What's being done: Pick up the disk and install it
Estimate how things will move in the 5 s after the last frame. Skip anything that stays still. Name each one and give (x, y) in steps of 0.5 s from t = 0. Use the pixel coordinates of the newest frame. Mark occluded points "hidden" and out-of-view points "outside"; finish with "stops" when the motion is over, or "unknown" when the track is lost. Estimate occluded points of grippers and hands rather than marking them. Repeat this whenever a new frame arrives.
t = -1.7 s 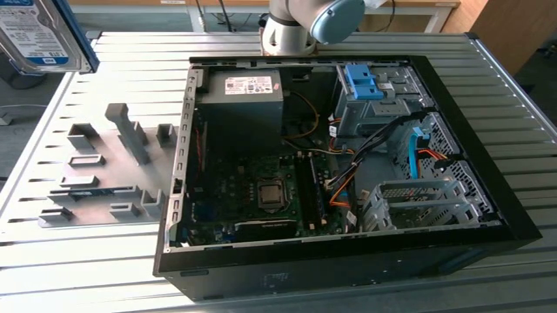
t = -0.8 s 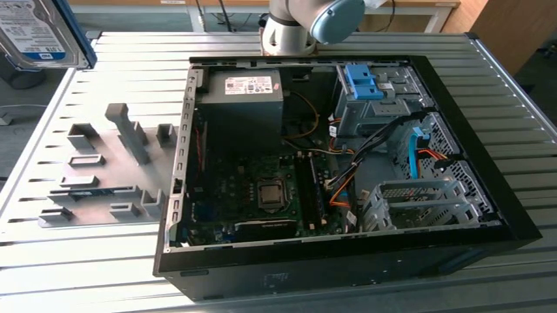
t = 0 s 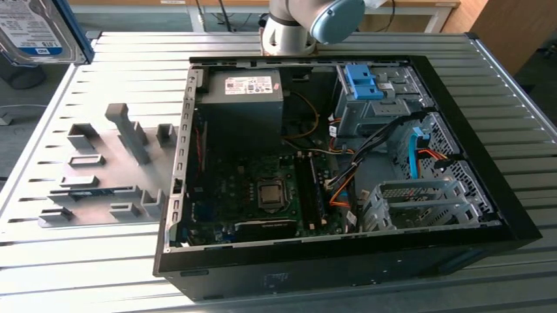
hard disk in blue caddy: (37, 28) (37, 26) (36, 25) (36, 24) (35, 22) (35, 20) (34, 19) (34, 17) (33, 15) stops

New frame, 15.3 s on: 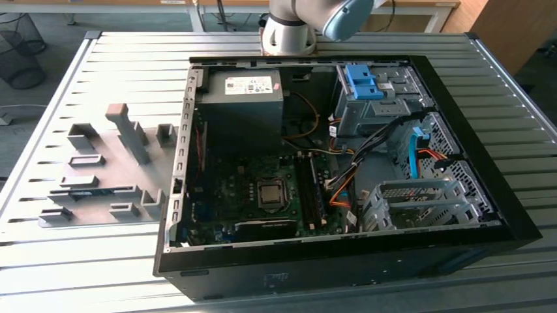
hard disk in blue caddy: hidden hidden (83, 1) (105, 2) (127, 3) (148, 4) (170, 4) (192, 4) (214, 5) (235, 5) (256, 5)

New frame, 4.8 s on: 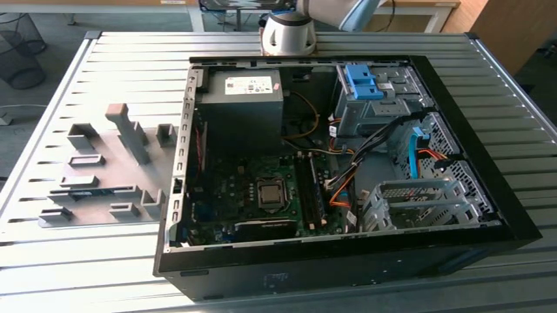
hard disk in blue caddy: (247, 5) (268, 5) (285, 5) (288, 5) stops

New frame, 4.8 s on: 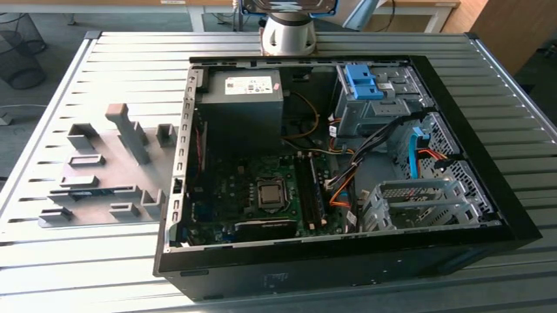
hard disk in blue caddy: (289, 6) (290, 8) (291, 10) (292, 11) (297, 13) (306, 13) (311, 16) (314, 17) (315, 19) stops

